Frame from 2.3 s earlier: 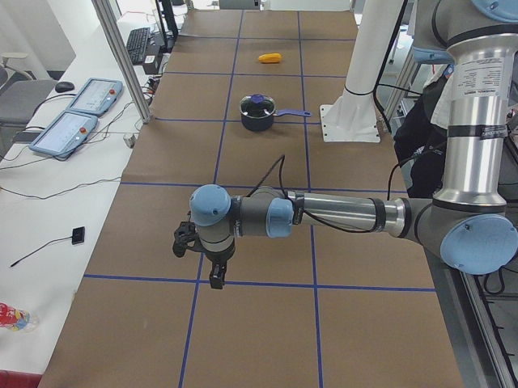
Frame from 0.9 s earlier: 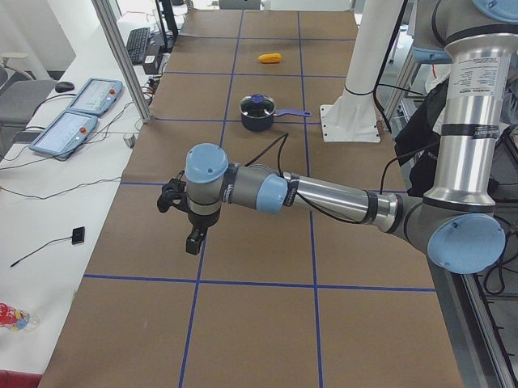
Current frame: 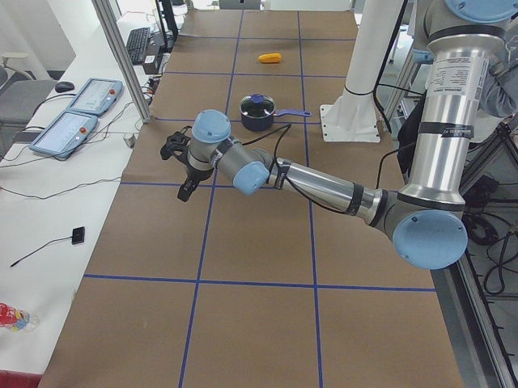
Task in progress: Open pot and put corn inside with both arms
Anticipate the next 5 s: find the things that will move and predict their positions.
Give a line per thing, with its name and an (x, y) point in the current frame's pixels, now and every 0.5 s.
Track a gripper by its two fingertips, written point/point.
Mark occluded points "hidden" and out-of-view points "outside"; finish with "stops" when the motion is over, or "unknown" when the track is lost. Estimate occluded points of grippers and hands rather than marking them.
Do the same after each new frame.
robot's left gripper: (185, 198)/(201, 178) (215, 161)/(221, 142) (238, 129)/(243, 114) (254, 113)/(258, 99) (262, 103)/(258, 89) (261, 104)/(254, 91) (256, 106)/(252, 93) (254, 106)/(253, 94) (259, 106)/(258, 94) stops

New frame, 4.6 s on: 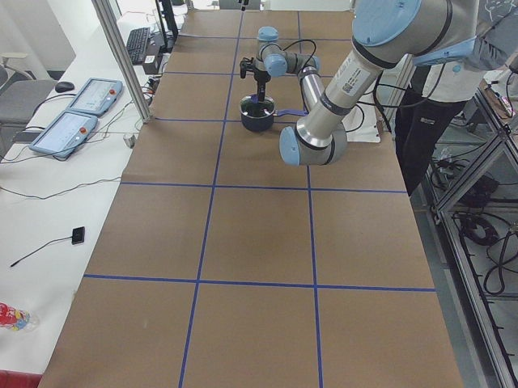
glass lid with blue knob: (257, 103) (258, 101) (258, 99) (256, 102) (248, 120) (241, 138) (240, 161) (244, 183) (248, 205) (250, 214) (251, 215)
robot's left gripper: (259, 106)/(259, 96) (259, 106)/(259, 97) (259, 104)/(259, 96) (260, 97)/(260, 89) (254, 106)/(256, 98) (242, 135)/(247, 126) (233, 173)/(239, 163) (244, 202)/(250, 190) (248, 213)/(254, 201) stops

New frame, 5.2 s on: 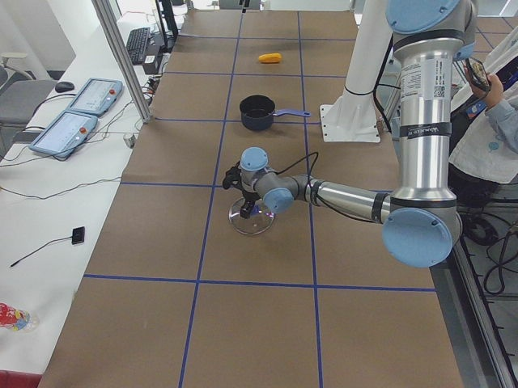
yellow corn cob: (270, 58) (270, 58) (270, 58) (270, 58) (270, 58) (270, 58) (270, 58) (270, 58) (259, 60) (254, 68) (257, 79)
robot's left gripper: (247, 216)/(256, 201) (227, 215)/(238, 197) (190, 239)/(206, 218) (184, 277)/(200, 251) (185, 278)/(201, 251) (186, 275)/(202, 248) (186, 274)/(202, 247) (186, 273)/(202, 247) (186, 274)/(202, 248) (187, 275)/(202, 249) (205, 285)/(216, 256)
robot's right gripper: (244, 15)/(241, 7) (244, 15)/(241, 8) (245, 23)/(243, 16) (252, 39)/(251, 32) (262, 52)/(261, 45) (268, 59)/(267, 51) (272, 63)/(270, 57) (272, 63)/(271, 59) (264, 62)/(263, 59) (247, 75)/(246, 72) (253, 83)/(253, 79)

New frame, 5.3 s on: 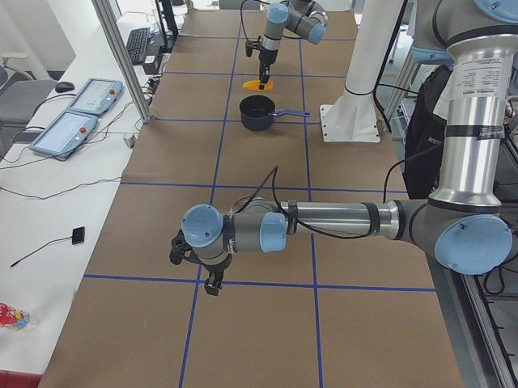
yellow corn cob: (258, 85) (255, 96) (252, 104) (252, 107) (254, 108) stops
robot's right gripper: (260, 90)/(259, 86) (259, 101)/(259, 97) (253, 110)/(252, 105) (254, 113)/(254, 108) (257, 112)/(257, 107) (258, 113)/(257, 106) (252, 100)/(252, 88) (233, 60)/(231, 50) (236, 29)/(232, 20) (254, 9)/(251, 0) (264, 6)/outside

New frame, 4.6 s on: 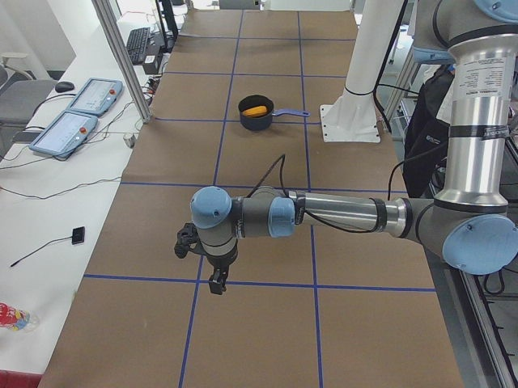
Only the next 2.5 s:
robot's left gripper: (222, 289)/(231, 259) (218, 287)/(229, 258) (211, 286)/(224, 258) (220, 297)/(232, 268) (227, 302)/(238, 273) (228, 302)/(238, 273)

